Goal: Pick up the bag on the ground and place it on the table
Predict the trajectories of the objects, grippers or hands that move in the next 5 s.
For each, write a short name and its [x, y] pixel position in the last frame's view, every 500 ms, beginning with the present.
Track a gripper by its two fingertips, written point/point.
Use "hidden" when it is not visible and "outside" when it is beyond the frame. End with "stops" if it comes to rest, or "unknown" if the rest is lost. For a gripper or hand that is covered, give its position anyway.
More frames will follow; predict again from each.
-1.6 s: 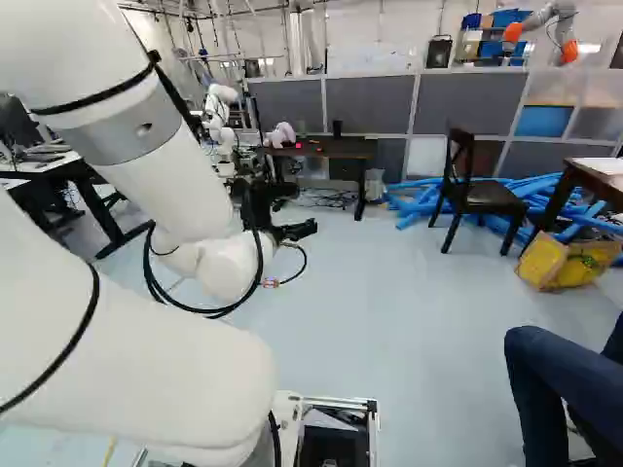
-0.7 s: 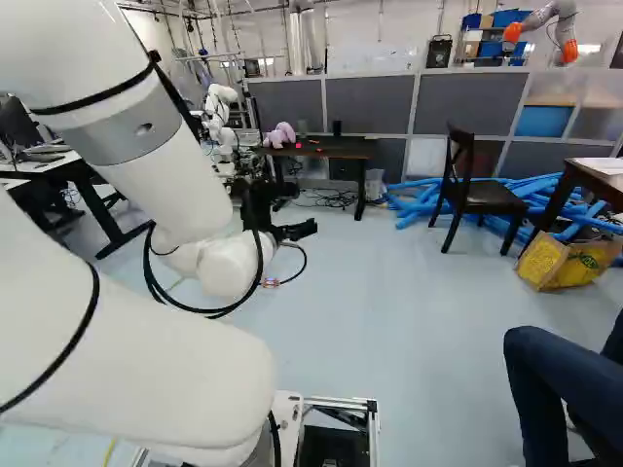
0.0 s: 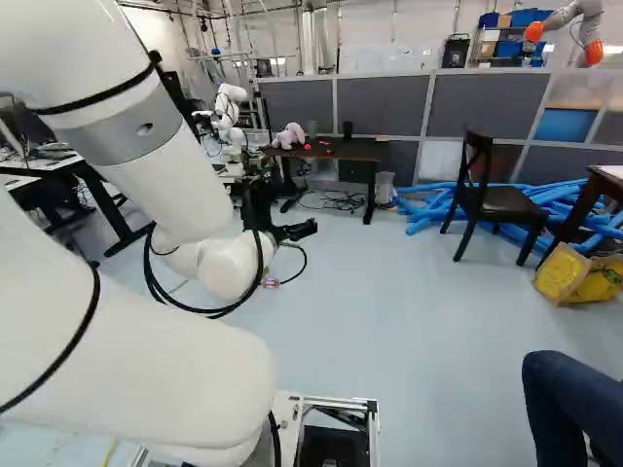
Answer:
brown paper bag: [249, 264] [261, 271] [272, 279] [284, 289] [289, 301] [291, 315] [293, 328] stops
black two-finger gripper: [315, 226]/[245, 220] [315, 226]/[245, 220] [315, 227]/[245, 221] [315, 227]/[245, 221] [315, 228]/[245, 222] [315, 228]/[245, 222] [315, 227]/[246, 221] [314, 227]/[248, 222] [312, 228]/[249, 223] [312, 233]/[252, 229] [312, 243]/[255, 238]

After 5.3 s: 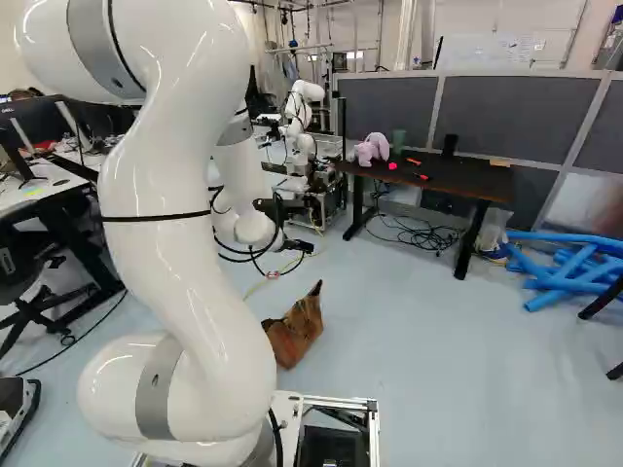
black two-finger gripper: [312, 248]/[256, 243] [312, 256]/[258, 252] [311, 265]/[260, 260] [311, 276]/[262, 271] [310, 291]/[264, 286] [307, 299]/[263, 295] [306, 305]/[263, 301] [306, 312]/[264, 307] [306, 316]/[265, 311] [306, 319]/[267, 313] [305, 323]/[268, 315]

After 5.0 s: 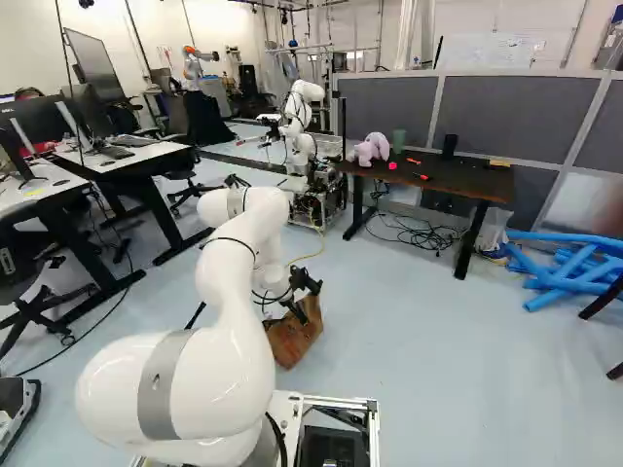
brown paper bag: [293, 330] [293, 330] [293, 328] [293, 326] [292, 324] [290, 322] [288, 323] [287, 324] [286, 323] [285, 321] [285, 317]
black two-finger gripper: [306, 323]/[268, 315] [298, 319]/[279, 314] [295, 316]/[285, 313] [293, 313]/[289, 311] [292, 309]/[287, 308] [290, 307]/[285, 305] [288, 307]/[283, 305] [287, 307]/[282, 305] [286, 305]/[281, 303] [285, 303]/[280, 301] [284, 299]/[279, 297]

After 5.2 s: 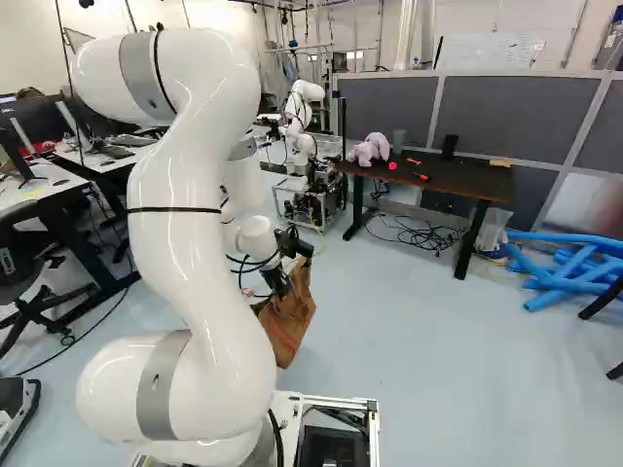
brown paper bag: [284, 315] [284, 310] [284, 306] [283, 302] [282, 298] [280, 293] [278, 283] [276, 273] [274, 269] [275, 264] [275, 257]
black two-finger gripper: [284, 298]/[279, 296] [285, 292]/[280, 290] [287, 287]/[282, 285] [287, 282]/[282, 280] [287, 276]/[282, 274] [286, 270]/[281, 268] [286, 259]/[281, 257] [284, 249]/[279, 247] [283, 243]/[277, 241] [284, 236]/[278, 234] [284, 227]/[279, 225]

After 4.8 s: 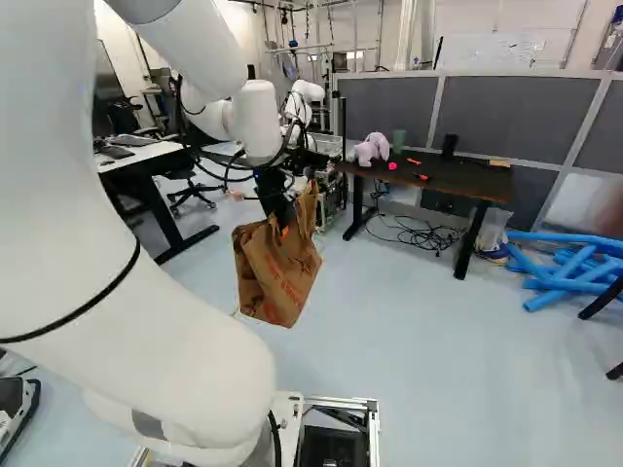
brown paper bag: [277, 261] [272, 251] [266, 241] [264, 236] stops
black two-finger gripper: [286, 232]/[280, 230] [282, 221]/[276, 219] [277, 210]/[272, 208] [276, 204]/[270, 202] stops

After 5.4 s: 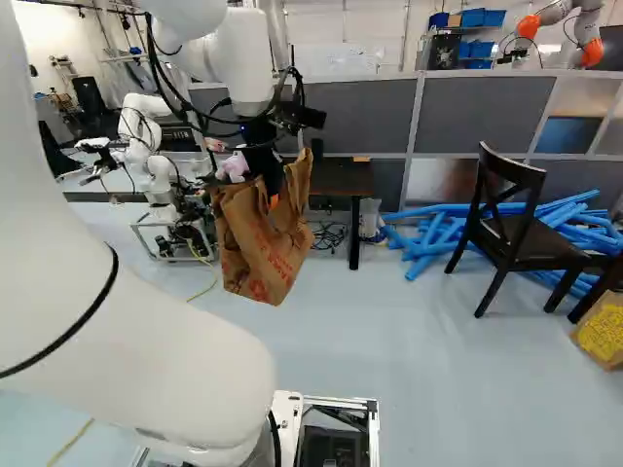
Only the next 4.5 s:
brown paper bag: [263, 233] [263, 233] [263, 233] [263, 233] [264, 233] [264, 233] [264, 233] [268, 229] [276, 223] [284, 216]
black two-finger gripper: [275, 201]/[270, 199] [275, 201]/[270, 199] [275, 201]/[270, 199] [275, 201]/[270, 199] [275, 201]/[270, 199] [275, 201]/[270, 199] [275, 201]/[270, 199] [279, 199]/[273, 197] [287, 194]/[281, 192] [294, 188]/[288, 186]

